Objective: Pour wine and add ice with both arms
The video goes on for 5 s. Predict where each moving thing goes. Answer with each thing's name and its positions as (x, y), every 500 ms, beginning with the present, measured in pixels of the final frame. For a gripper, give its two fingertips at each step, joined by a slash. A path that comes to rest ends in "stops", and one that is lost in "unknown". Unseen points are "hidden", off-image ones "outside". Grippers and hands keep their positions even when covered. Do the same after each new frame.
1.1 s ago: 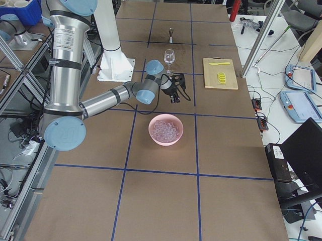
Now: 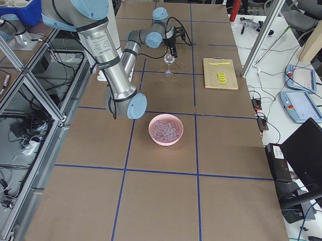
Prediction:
clear ice cube: (176, 57) (169, 53) (169, 52) (170, 51) (170, 51) (170, 51) (170, 55) (169, 59) stops
robot's right gripper: (175, 55)/(176, 57) (169, 51)/(169, 53) (168, 49)/(168, 51) (170, 49)/(170, 51) (170, 48)/(170, 50) (170, 46)/(170, 51) (171, 46)/(172, 55) (183, 60)/(186, 68) (189, 92)/(196, 102) (180, 131)/(187, 145) (164, 162)/(167, 180)

